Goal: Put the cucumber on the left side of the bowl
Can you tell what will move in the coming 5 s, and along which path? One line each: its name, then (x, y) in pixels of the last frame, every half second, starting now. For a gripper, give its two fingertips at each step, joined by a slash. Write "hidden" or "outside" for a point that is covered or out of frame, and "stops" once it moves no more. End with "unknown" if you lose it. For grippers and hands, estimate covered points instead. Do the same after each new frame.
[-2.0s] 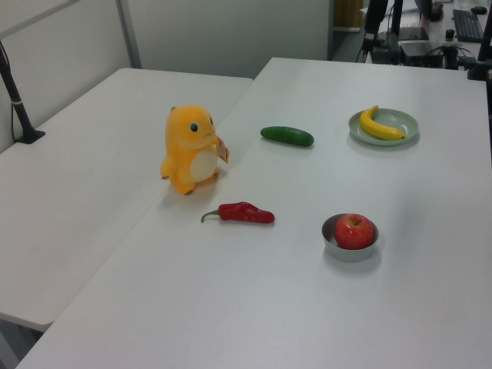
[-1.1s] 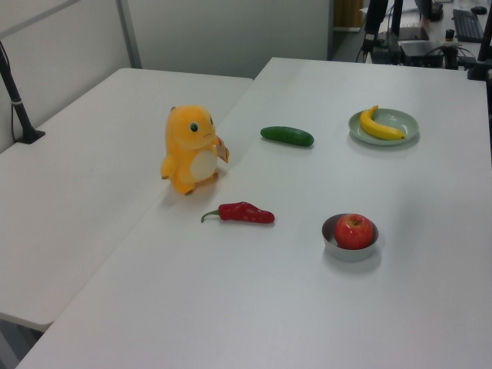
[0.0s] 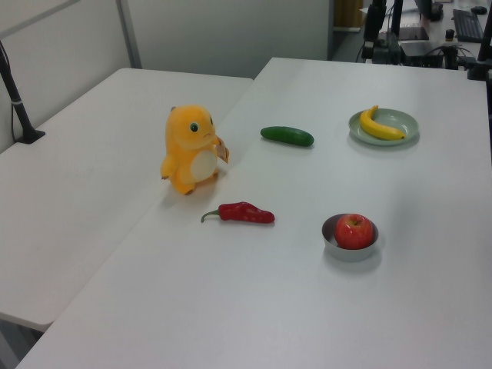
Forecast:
green cucumber: (287, 136) (287, 136) (287, 136) (287, 136) (287, 136) (287, 136) (287, 136) (289, 133) (286, 124) (297, 96) (320, 85)
gripper: (370, 47)/(366, 58) (349, 56)/(340, 67) (326, 68)/(315, 80) (312, 85)/(300, 98) (303, 101)/(290, 114) (301, 112)/(288, 125) (299, 122)/(286, 136) (295, 128)/(288, 137) (292, 123)/(285, 130) (300, 91)/(293, 98) (329, 68)/(324, 74)

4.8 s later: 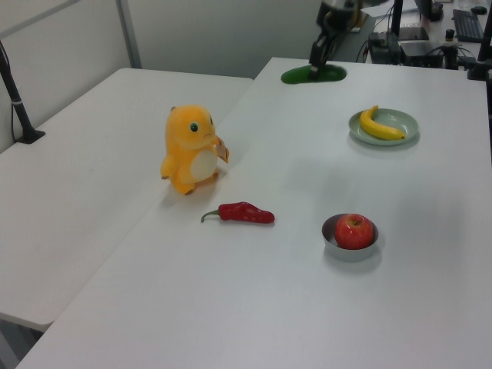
green cucumber: (314, 74) (335, 110) (353, 168) (357, 229) (349, 254) (346, 264) (345, 270) stops
gripper: (319, 72)/(314, 78) (339, 92)/(337, 98) (360, 162)/(360, 171) (356, 223)/(353, 237) (353, 247)/(347, 263) (349, 250)/(342, 266) (352, 240)/(340, 269) (345, 223)/(330, 250) (346, 168)/(324, 189) (382, 91)/(366, 107) (389, 60)/(378, 72)

